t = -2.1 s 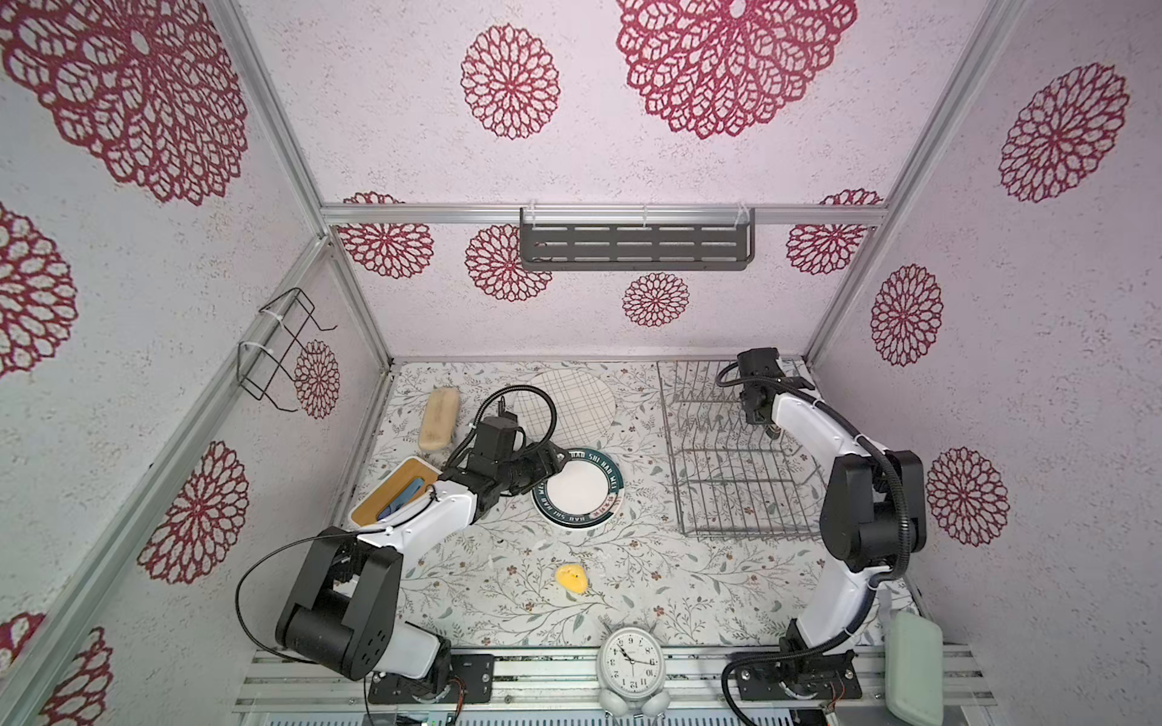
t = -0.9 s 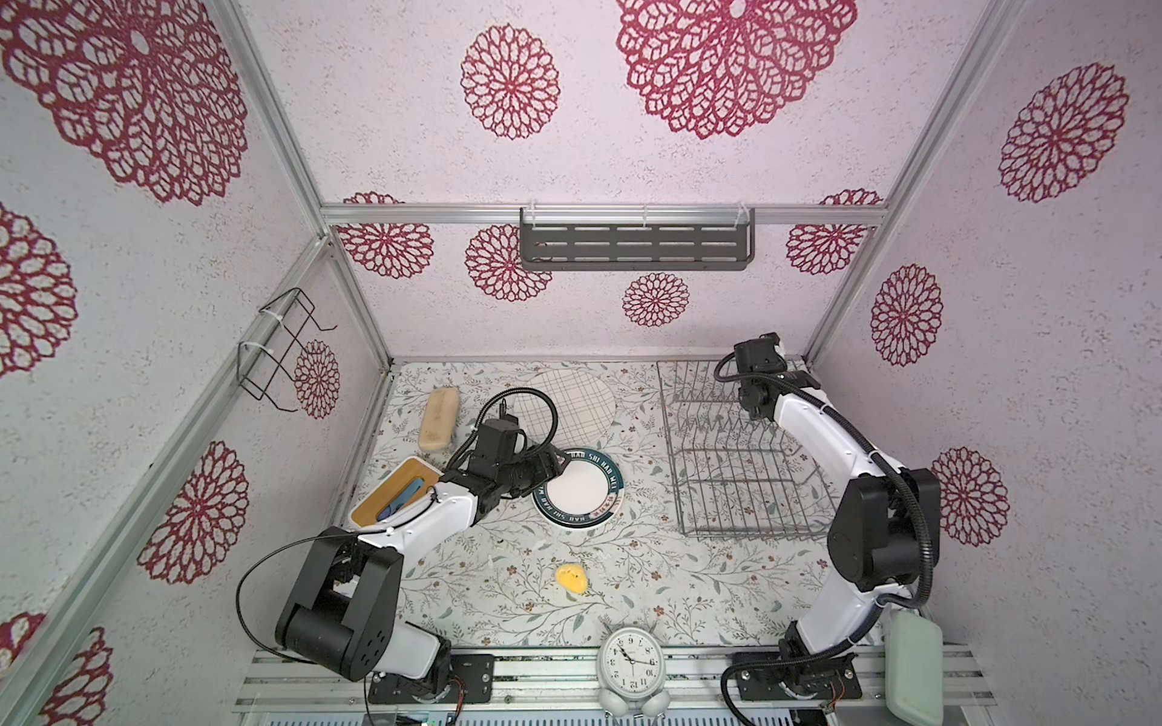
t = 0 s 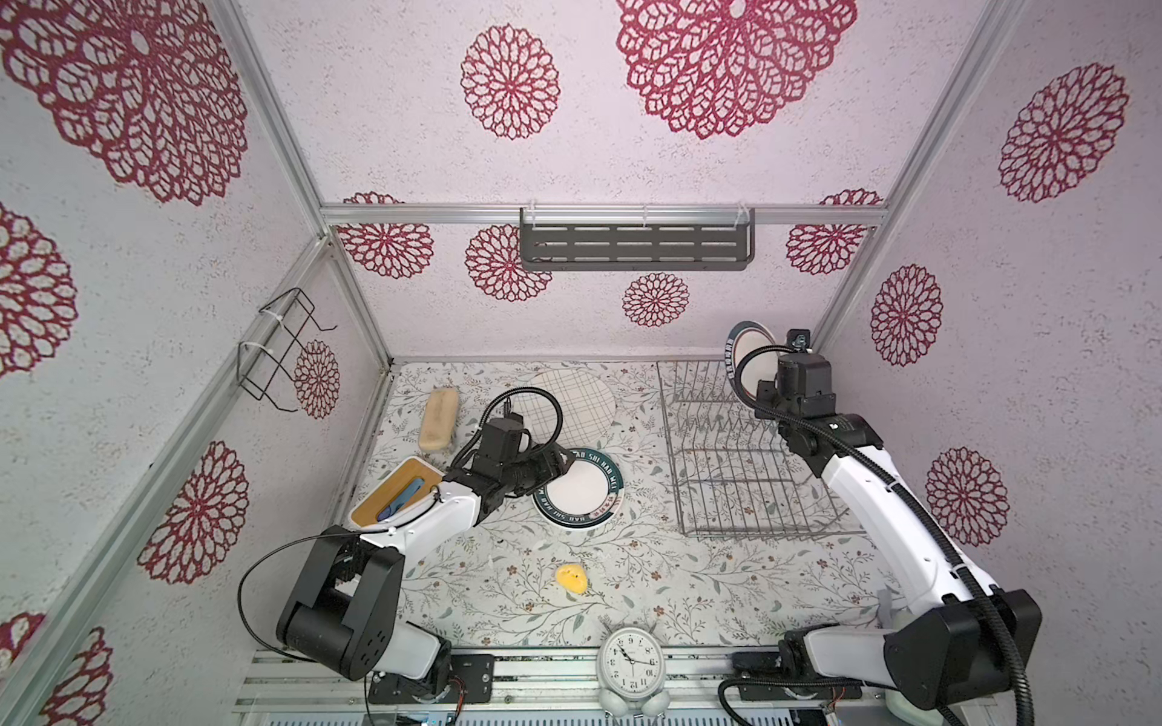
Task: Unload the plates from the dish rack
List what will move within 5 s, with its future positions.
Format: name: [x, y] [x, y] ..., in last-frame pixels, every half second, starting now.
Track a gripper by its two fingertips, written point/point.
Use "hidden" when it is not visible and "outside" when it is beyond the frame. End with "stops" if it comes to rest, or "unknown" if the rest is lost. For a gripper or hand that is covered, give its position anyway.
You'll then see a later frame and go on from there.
white plate with green rim: [752, 359] [695, 372] [678, 375] [675, 377] [665, 382] [647, 392] [638, 395] [635, 394] [633, 395] [615, 404] [593, 423]
robot's left gripper: [553, 471]/[575, 457] [549, 456]/[570, 442] [549, 448]/[569, 433] [556, 439]/[574, 425] [569, 430]/[586, 416] [584, 428]/[601, 414] [598, 427]/[613, 415] [604, 422]/[612, 415] [609, 418]/[610, 417] [594, 420]/[595, 419] [570, 445]/[571, 444]
robot's right gripper: [778, 385]/[783, 385] [723, 397]/[727, 398] [698, 413]/[699, 415] [694, 416]/[695, 419] [680, 419]/[681, 421] [664, 429]/[664, 431] [654, 432]/[655, 434] [651, 431]/[652, 434] [648, 426]/[650, 438] [642, 421]/[650, 448] [642, 426]/[653, 452]

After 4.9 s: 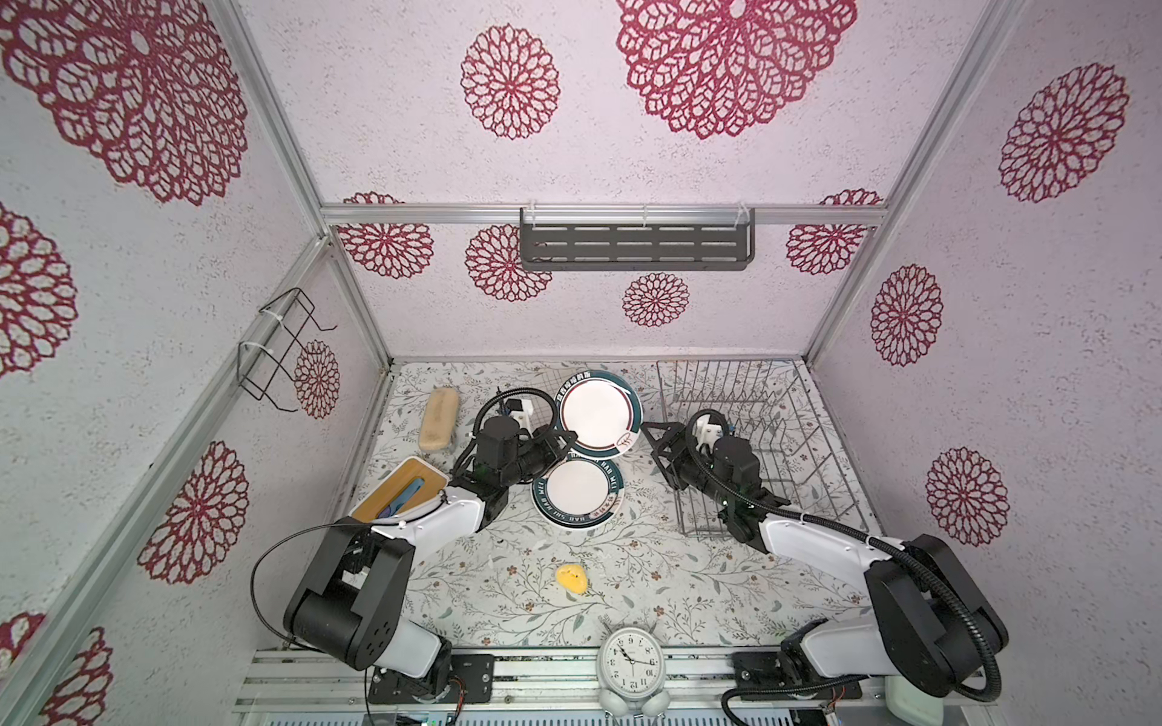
white plate with green rim: [597, 414] [583, 450] [577, 470] [577, 470] [576, 481] stops
robot's left gripper: [574, 437]/[575, 435] [560, 471]/[562, 470] [556, 489]/[557, 488] [555, 490]/[557, 488] [552, 501]/[557, 497] [540, 503]/[558, 489] [515, 512]/[551, 490] [482, 476]/[526, 459] [447, 458]/[498, 451] [391, 469]/[441, 451] [388, 473]/[435, 456]
robot's right gripper: [642, 426]/[652, 452] [640, 427]/[651, 453] [638, 426]/[648, 452] [639, 435]/[652, 460] [639, 435]/[652, 460] [637, 435]/[652, 459] [633, 429]/[654, 450] [636, 437]/[666, 452] [701, 425]/[732, 443] [726, 437]/[761, 454] [752, 437]/[794, 452]

